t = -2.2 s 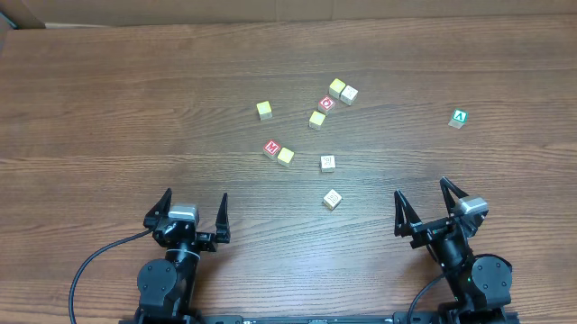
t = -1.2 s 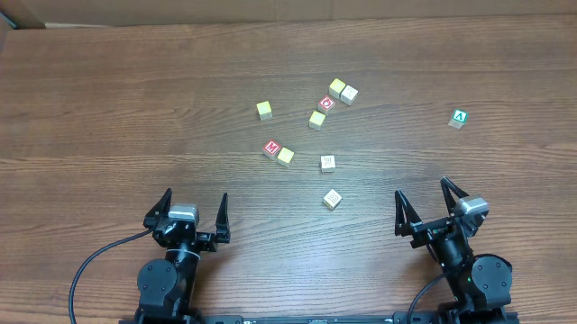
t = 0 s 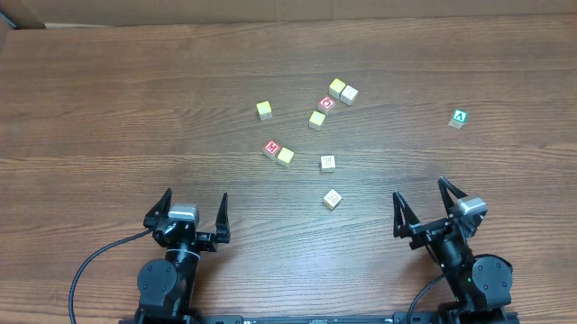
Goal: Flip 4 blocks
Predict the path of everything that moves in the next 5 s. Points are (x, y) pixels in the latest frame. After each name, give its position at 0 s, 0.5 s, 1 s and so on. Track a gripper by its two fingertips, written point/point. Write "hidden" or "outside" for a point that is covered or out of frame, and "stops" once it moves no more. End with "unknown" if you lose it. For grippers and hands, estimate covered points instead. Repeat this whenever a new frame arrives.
robot's left gripper: (173, 190)/(221, 195) (173, 190)/(221, 195) (184, 187)/(231, 197) (205, 184)/(248, 199) (213, 154)/(254, 155) (211, 152)/(253, 152) (209, 156)/(252, 156) (205, 160)/(248, 161) (204, 163)/(248, 164) stops
robot's right gripper: (395, 194)/(437, 180) (397, 184)/(440, 169) (365, 179)/(394, 167) (355, 185)/(383, 189) (359, 201)/(398, 210) (306, 189)/(341, 196) (299, 186)/(320, 205) (318, 188)/(344, 206) (320, 191)/(337, 206) (326, 196)/(335, 205) (330, 201)/(339, 206)

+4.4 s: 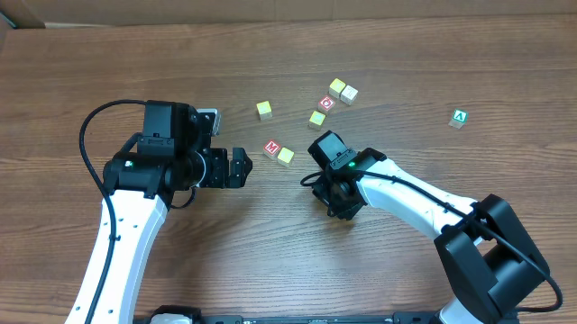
robot's left gripper: (204, 164)/(248, 165) (204, 166)/(247, 167) (204, 167)/(247, 168) (204, 167)/(247, 168) (204, 171)/(247, 171) (204, 172)/(247, 173) (204, 173)/(247, 173) (204, 174)/(247, 174) (228, 176)/(264, 179) (297, 176)/(334, 187) (319, 165)/(346, 170)
robot's right gripper: (324, 195)/(336, 206) (327, 199)/(337, 205) (343, 212)/(354, 214) (349, 245)/(361, 244) (343, 239)/(355, 237) (345, 238)/(358, 237) (344, 237)/(362, 236) (341, 214)/(361, 213) (357, 182)/(383, 183) (379, 214)/(411, 215) (377, 216)/(413, 217)

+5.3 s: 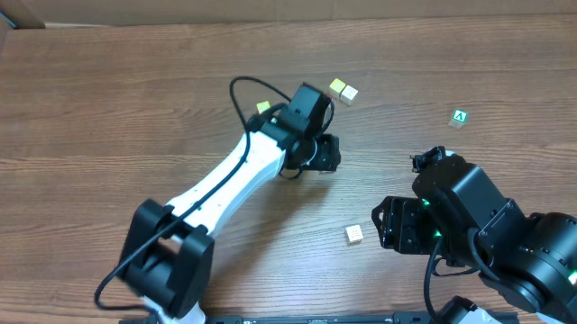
white picture block: (327, 164) (327, 164) hidden hidden hidden hidden hidden hidden hidden hidden (335, 236)
robot's left gripper: (311, 158)/(336, 159) (309, 165)/(333, 164) (320, 169)/(340, 170) (321, 169)/(333, 169) (316, 166)/(329, 166) (321, 163)/(325, 163) (295, 157)/(299, 157) (271, 177)/(274, 177) (300, 250)/(302, 250) (320, 242)/(323, 242) (329, 241)/(331, 241)

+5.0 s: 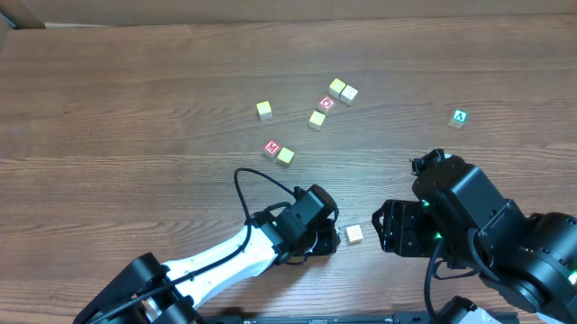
robot's left gripper: (329, 241)/(331, 241) (333, 244)/(336, 244) (328, 245)/(340, 244) (332, 240)/(344, 239) (335, 234)/(346, 232) (317, 234)/(333, 231) (270, 181)/(301, 182) (277, 153)/(305, 166) (286, 161)/(309, 175) (292, 159)/(305, 166) (289, 169)/(292, 170)

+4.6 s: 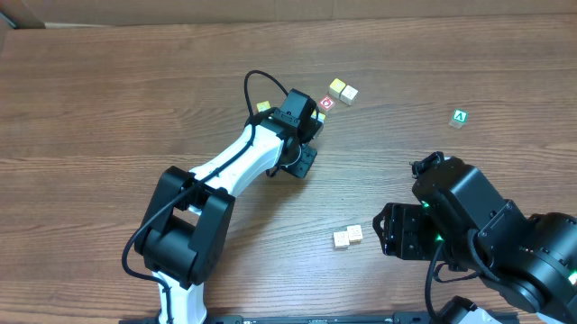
robot's left gripper: (294, 161)/(302, 165) (287, 169)/(290, 170) (271, 202)/(275, 202) (310, 249)/(313, 249) (316, 244)/(319, 243) (318, 240)/(322, 240) (320, 241)/(324, 241) (321, 240)/(329, 239) (318, 241)/(330, 239) (314, 235)/(333, 234) (289, 217)/(317, 217)
robot's right gripper: (378, 224)/(414, 225) (380, 224)/(416, 225) (391, 221)/(429, 225) (393, 220)/(431, 225) (394, 221)/(431, 226) (392, 222)/(430, 227) stops

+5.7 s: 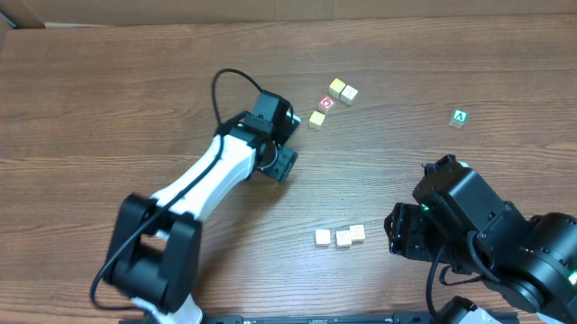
robot's left gripper: (262, 153)/(286, 166) (264, 147)/(282, 160) (256, 141)/(272, 151) (262, 139)/(275, 148) (266, 146)/(275, 152) (267, 137)/(278, 144) (270, 142)/(273, 143) (268, 138)/(271, 139) (280, 179)/(283, 180) (288, 239)/(291, 239) (298, 233)/(301, 233)

